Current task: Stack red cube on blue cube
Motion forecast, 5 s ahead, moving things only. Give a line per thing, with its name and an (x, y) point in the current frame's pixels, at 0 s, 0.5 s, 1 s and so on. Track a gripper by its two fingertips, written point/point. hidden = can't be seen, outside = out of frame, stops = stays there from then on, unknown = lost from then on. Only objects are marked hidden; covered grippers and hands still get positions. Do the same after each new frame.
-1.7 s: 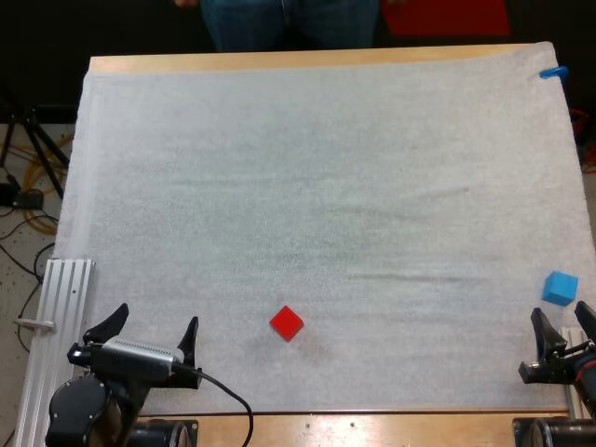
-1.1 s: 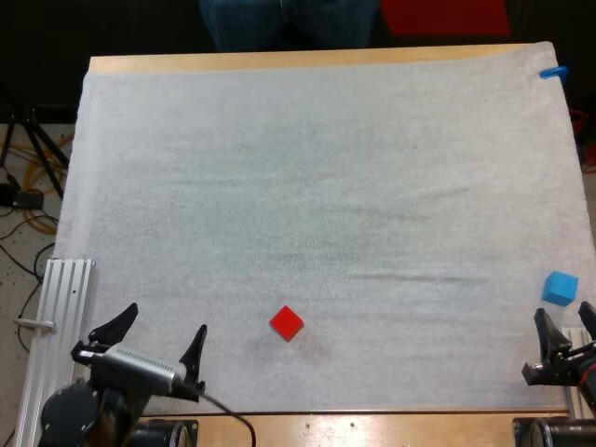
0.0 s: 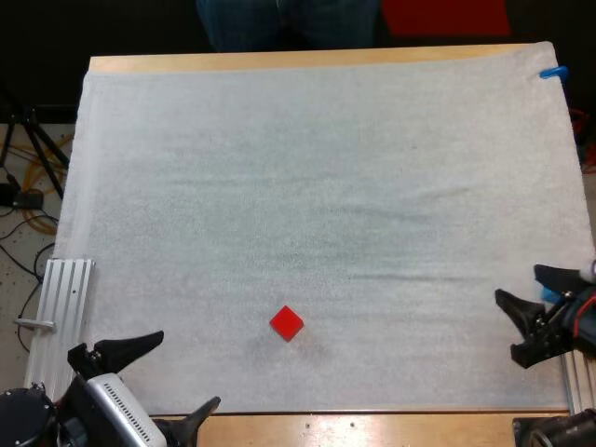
red cube: (287, 323) (287, 323) (287, 323) (287, 323) (287, 323) (287, 323) (287, 323) (282, 305) (306, 276) (332, 253) hidden
robot's left gripper: (182, 394)/(183, 345) (181, 409)/(186, 356) (181, 409)/(186, 357) (181, 409)/(186, 357) (181, 409)/(186, 357) (181, 409)/(186, 357) (181, 409)/(186, 357) (184, 412)/(190, 360) (195, 414)/(200, 366) (196, 403)/(198, 358) (196, 403)/(198, 358)
robot's right gripper: (528, 297)/(514, 267) (464, 301)/(441, 277) (376, 311)/(346, 298) (338, 300)/(293, 286) (309, 327)/(266, 312) (303, 331)/(262, 315) (302, 321)/(274, 307) (294, 311)/(273, 299) (305, 280)/(283, 266) (381, 231)/(362, 213) (468, 214)/(453, 190)

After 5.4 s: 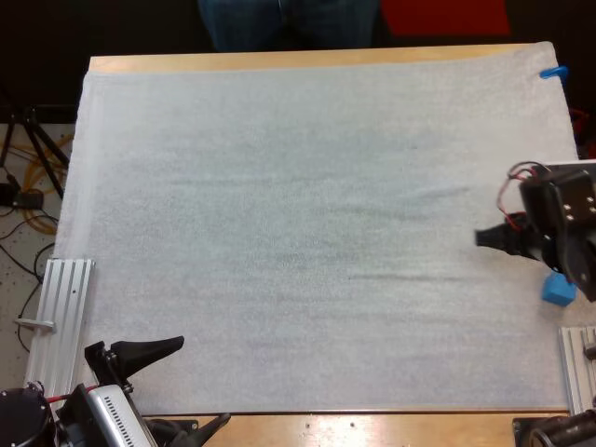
robot's left gripper: (196, 403)/(198, 358) (196, 403)/(198, 358) (196, 403)/(198, 358) (196, 402)/(198, 358) (196, 402)/(198, 358) (196, 402)/(198, 358) (196, 402)/(198, 357) (196, 402)/(198, 357) (196, 402)/(198, 357) (181, 381)/(184, 335) (192, 269)/(192, 213)
robot's right gripper: (536, 237)/(526, 210) (571, 273)/(567, 245) (571, 298)/(568, 271) (571, 293)/(571, 266) (574, 298)/(573, 271) (571, 292)/(571, 266) (570, 293)/(571, 267) (573, 293)/(574, 267) (573, 295)/(574, 258) (594, 277)/(594, 237) (583, 233)/(579, 195)

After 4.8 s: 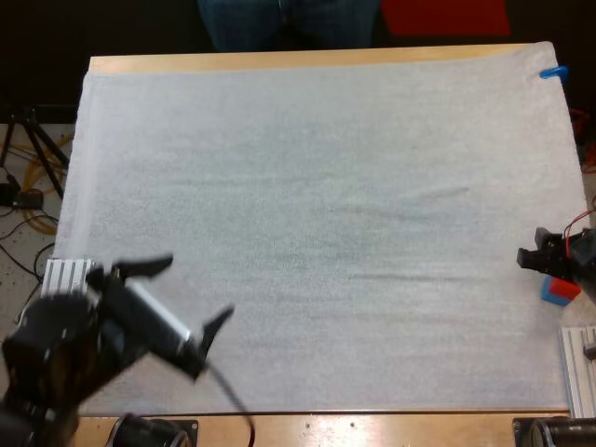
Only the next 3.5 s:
robot's left gripper: (193, 313)/(198, 260) (157, 241)/(144, 183) (139, 302)/(116, 260) (144, 391)/(120, 361) (141, 372)/(117, 339) (163, 334)/(146, 295) stops
robot's right gripper: (570, 253)/(566, 215) (591, 224)/(586, 186) outside outside outside (573, 307)/(577, 283) (568, 319)/(570, 293) (568, 319)/(570, 293)

